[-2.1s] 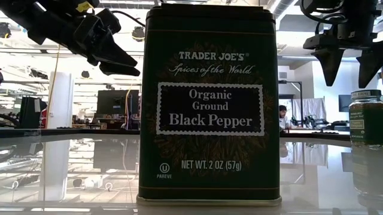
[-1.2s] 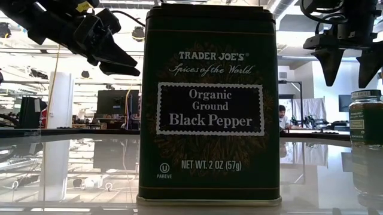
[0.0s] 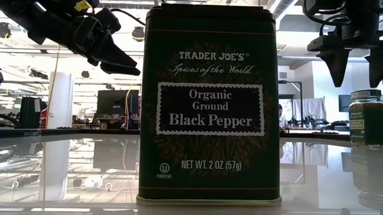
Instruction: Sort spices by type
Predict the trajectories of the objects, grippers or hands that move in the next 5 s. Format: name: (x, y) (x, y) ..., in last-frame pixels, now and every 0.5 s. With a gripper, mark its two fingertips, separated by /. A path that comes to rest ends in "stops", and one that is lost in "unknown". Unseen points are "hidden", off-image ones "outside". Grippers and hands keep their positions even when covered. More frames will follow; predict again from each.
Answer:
glass spice jar with green label: (367, 119) (367, 119) (367, 119) (367, 119) (367, 119) (367, 119) (367, 119) (355, 111) (306, 79) hidden hidden
left gripper: (137, 63)/(140, 73) (137, 62)/(140, 73) (138, 61)/(141, 72) (138, 61)/(141, 72) (138, 62)/(141, 72) (138, 62)/(141, 72) (138, 62)/(141, 72) (135, 57)/(139, 68) (120, 39)/(126, 51) (109, 33)/(117, 47) (108, 31)/(116, 46)
right gripper: (337, 87)/(373, 87) (342, 90)/(377, 90) (347, 93)/(381, 94) (351, 98)/(382, 99) (352, 107)/(382, 107) (352, 107)/(382, 107) (352, 107)/(382, 107) (345, 99)/(371, 98) (288, 63)/(306, 64) (230, 55)/(244, 58) (221, 69)/(236, 72)

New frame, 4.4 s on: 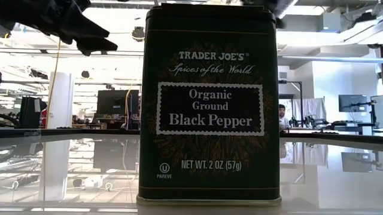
right gripper: (232, 53)/(245, 55) (223, 67)/(237, 69) (214, 81)/(229, 83) (212, 94)/(227, 95) (212, 100)/(227, 101) (212, 102)/(227, 103) (212, 104)/(227, 105) (212, 104)/(228, 105) (211, 104)/(229, 105) (210, 99)/(230, 100) (209, 73)/(229, 75)

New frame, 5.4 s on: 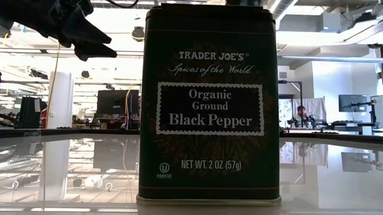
green black pepper tin: (209, 105) (209, 105) (209, 105) (209, 105) (209, 105) (209, 105) (209, 105) (209, 105) (213, 87) (225, 19) (222, 57)
left gripper: (111, 40)/(117, 55) (112, 41)/(117, 56) (111, 41)/(117, 55) (109, 39)/(116, 53) (100, 35)/(111, 50) (88, 41)/(103, 57) (91, 48)/(104, 65) stops
right gripper: (206, 54)/(224, 55) (224, 63)/(239, 63) (216, 39)/(229, 34) (209, 21)/(220, 11) outside outside (218, 33)/(227, 8) (217, 63)/(223, 36) (219, 70)/(221, 63) (230, 9)/(233, 6) (227, 48)/(230, 43)

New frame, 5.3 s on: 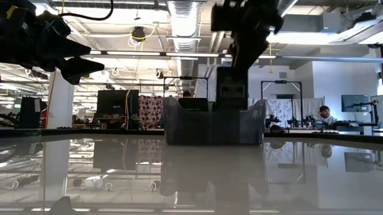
green black pepper tin: (232, 90) (231, 113) (231, 117) (233, 120) stops
right gripper: (235, 79)/(238, 78) (233, 104)/(236, 103) (234, 107)/(238, 107) (234, 109)/(239, 109) (233, 109)/(239, 110) (233, 109)/(239, 110) (226, 88)/(230, 89) (213, 74)/(215, 77) (199, 75)/(201, 78) (192, 79)/(195, 83) (188, 93)/(192, 96)

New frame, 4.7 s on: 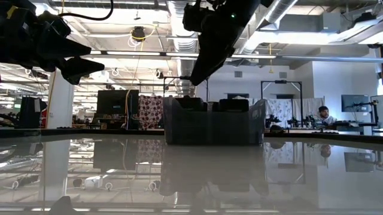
right gripper: (190, 81)/(194, 85) (187, 100)/(190, 103) (199, 100)/(202, 103) (197, 91)/(202, 95) (193, 93)/(202, 98) (188, 94)/(198, 98) (184, 94)/(195, 97) (183, 97)/(194, 99) (186, 104)/(197, 102) (194, 106)/(202, 105) (202, 102)/(206, 104)

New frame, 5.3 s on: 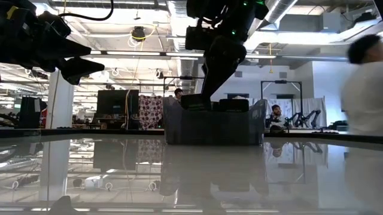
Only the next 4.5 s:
right gripper: (200, 100)/(204, 102) (200, 100)/(204, 102) (199, 101)/(203, 103) (196, 91)/(199, 93) (223, 77)/(225, 81) (272, 66)/(273, 74) (285, 61)/(285, 70) (289, 67)/(288, 76) (294, 72)/(291, 82) (296, 75)/(292, 86)

